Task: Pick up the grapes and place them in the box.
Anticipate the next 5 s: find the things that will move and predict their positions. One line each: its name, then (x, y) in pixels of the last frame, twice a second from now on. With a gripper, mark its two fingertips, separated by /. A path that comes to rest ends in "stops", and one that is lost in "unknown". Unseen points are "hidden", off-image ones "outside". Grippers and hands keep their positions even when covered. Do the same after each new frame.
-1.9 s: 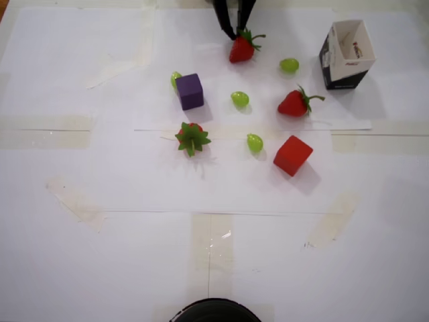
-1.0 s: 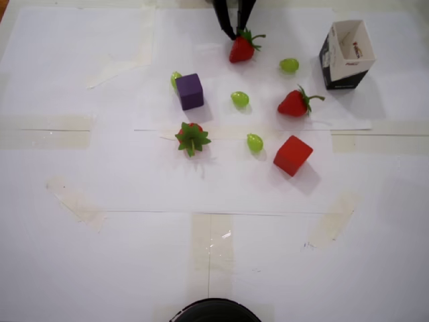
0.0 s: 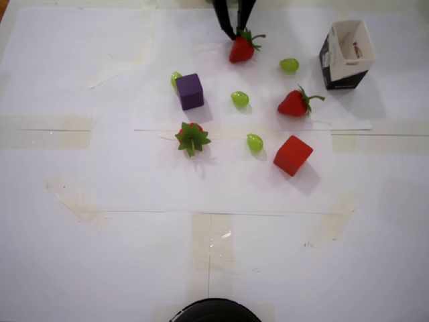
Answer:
green grape: (177, 80) (177, 80) (177, 80) (177, 80) (177, 80) (178, 80) (180, 78) hidden hidden (356, 4) (375, 10)
black gripper: (234, 39)/(239, 36) (234, 39)/(239, 36) (223, 30)/(226, 32) (179, 27)/(183, 32) (172, 57)/(187, 54) (169, 80)/(188, 72) (175, 83)/(187, 74) (189, 60)/(201, 54) (284, 23)/(293, 20) (354, 8)/(362, 4) (363, 22)/(374, 11)

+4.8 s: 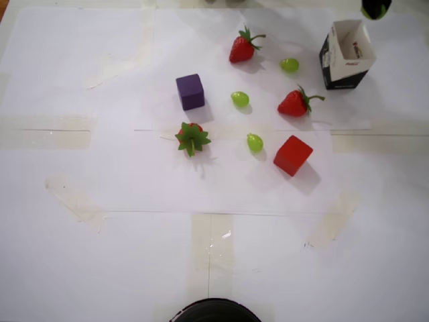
green grape: (289, 65) (289, 65) (289, 65) (288, 65) (288, 66) (305, 49) (335, 22) (359, 0) hidden hidden hidden
black gripper: (374, 19)/(382, 9) (346, 27)/(362, 14) (323, 37)/(342, 23) (306, 52)/(322, 38) (290, 67)/(302, 54) outside outside outside outside outside (251, 83)/(279, 66)

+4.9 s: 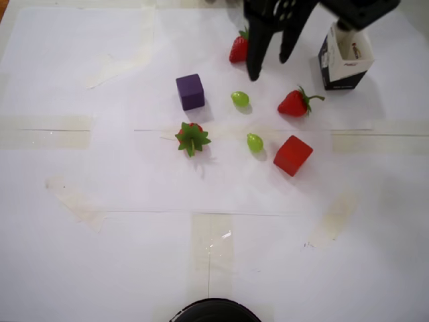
green grape: (240, 99) (240, 99) (242, 97) (250, 83) (259, 70) (264, 62) hidden hidden hidden hidden hidden
black gripper: (253, 80)/(283, 62) (241, 97)/(266, 81) (234, 107)/(253, 93) (245, 90)/(261, 79) (257, 74)/(268, 65) (275, 64)/(286, 54) (304, 63)/(319, 47) (332, 62)/(353, 39) (282, 105)/(311, 80) (228, 148)/(263, 124) (238, 151)/(270, 131)

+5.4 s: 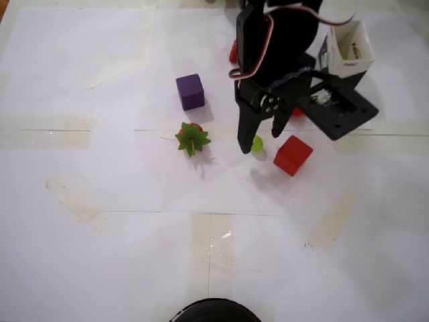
green grape: (255, 142) (256, 142) (261, 136) (279, 95) (334, 4) (353, 21) hidden hidden hidden hidden hidden
black gripper: (246, 153)/(276, 136) (245, 148)/(270, 137) (253, 142)/(270, 134) (261, 123)/(272, 116) outside (347, 31)/(359, 18) (341, 50)/(363, 30) (330, 50)/(363, 26) (307, 45)/(337, 25) (275, 36)/(294, 26) (242, 28)/(251, 27)

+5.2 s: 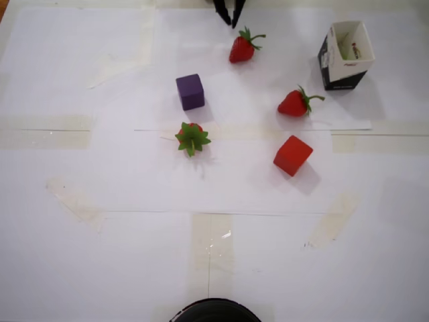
black gripper: (229, 24)/(233, 27) (231, 30)/(235, 31) (232, 36)/(237, 35) (233, 38)/(237, 36) stops

